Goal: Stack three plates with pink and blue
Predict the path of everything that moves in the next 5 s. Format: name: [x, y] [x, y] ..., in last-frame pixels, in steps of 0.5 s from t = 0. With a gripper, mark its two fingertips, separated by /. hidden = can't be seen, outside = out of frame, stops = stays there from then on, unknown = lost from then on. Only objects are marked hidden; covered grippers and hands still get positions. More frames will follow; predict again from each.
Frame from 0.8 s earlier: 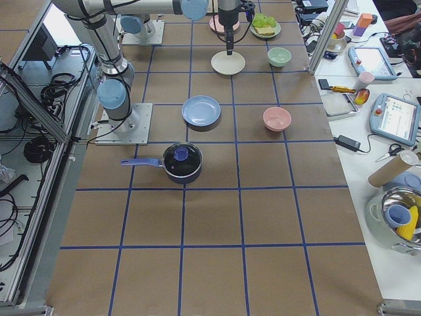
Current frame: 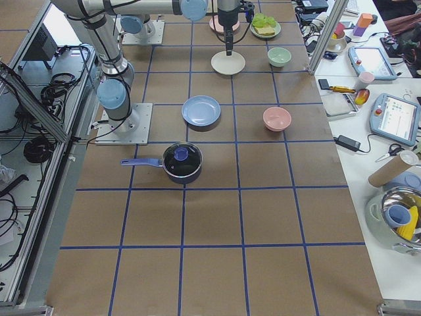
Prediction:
blue plate: [201, 111] [201, 111] [201, 111] [201, 111] [201, 111] [201, 111] [201, 111] [201, 111] [202, 110] [207, 108] [213, 106]
pink plate: [224, 24] [224, 24] [224, 24] hidden hidden [224, 24] [226, 24] [227, 25] [228, 26] [229, 41] [229, 55]
left gripper: [229, 55]/[229, 52] [229, 56]/[229, 53] [229, 56]/[229, 53] [228, 71]/[228, 68] [221, 98]/[221, 94] [208, 122]/[210, 118] [206, 124]/[207, 120] [203, 126]/[204, 123] [201, 128]/[201, 125] [208, 126]/[208, 123] [215, 123]/[215, 121]
right gripper: outside outside outside outside outside [226, 35]/[227, 32] [228, 35]/[228, 32] [229, 34]/[230, 32] [231, 35]/[231, 33] [230, 47]/[230, 45] [229, 59]/[229, 57]

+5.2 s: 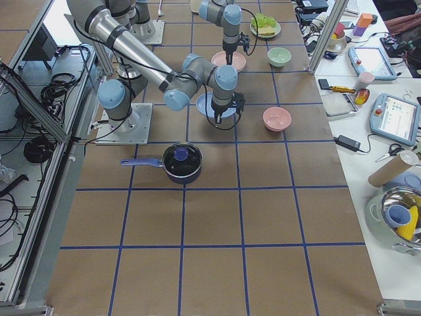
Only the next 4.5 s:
blue plate: [216, 105] [221, 90] [227, 76] [231, 65] [229, 62] stops
left gripper: [218, 122]/[218, 120] [221, 106]/[221, 104] [224, 89]/[224, 87] [227, 76]/[227, 74] [226, 74]/[226, 72] [228, 71]/[228, 69] [236, 69]/[236, 66] [244, 66]/[244, 63] [243, 62]/[243, 58] [237, 56]/[237, 53]

